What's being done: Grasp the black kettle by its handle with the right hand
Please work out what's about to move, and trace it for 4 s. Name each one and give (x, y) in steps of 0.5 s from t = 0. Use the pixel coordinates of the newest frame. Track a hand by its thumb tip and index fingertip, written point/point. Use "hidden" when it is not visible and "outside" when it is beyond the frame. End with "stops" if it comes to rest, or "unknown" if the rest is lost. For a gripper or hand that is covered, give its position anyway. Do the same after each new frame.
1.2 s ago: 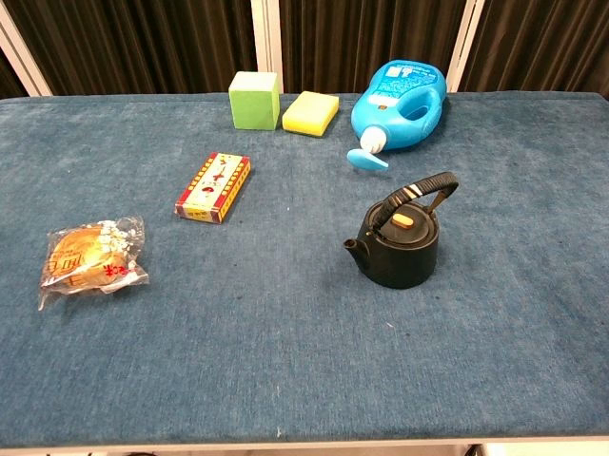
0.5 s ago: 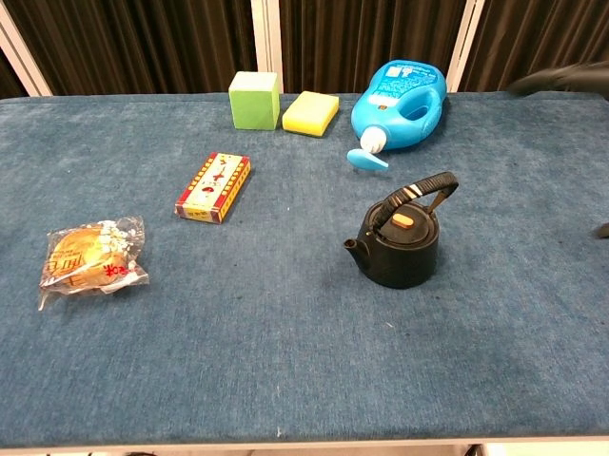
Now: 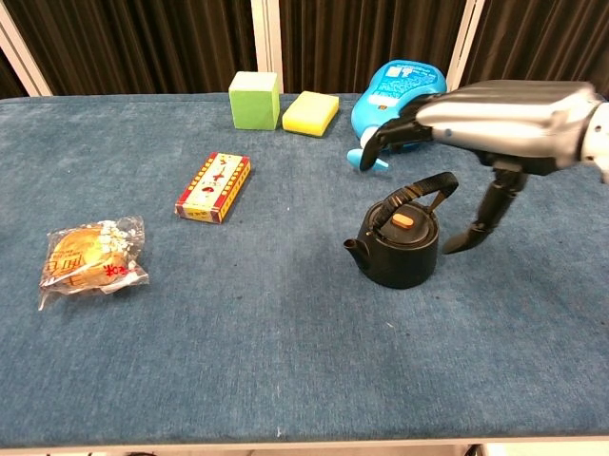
black kettle: (400, 237) (400, 237) (400, 239) (400, 242) (401, 244) (408, 233) (412, 203) (412, 193) (410, 192)
right five-fingered robot hand: (444, 250)/(364, 168) (442, 259)/(391, 203) (443, 272)/(419, 230) (444, 286)/(443, 242) (433, 282)/(456, 226) (403, 246)/(450, 185) (381, 185)/(450, 148) (380, 140)/(447, 138) (372, 149)/(437, 143)

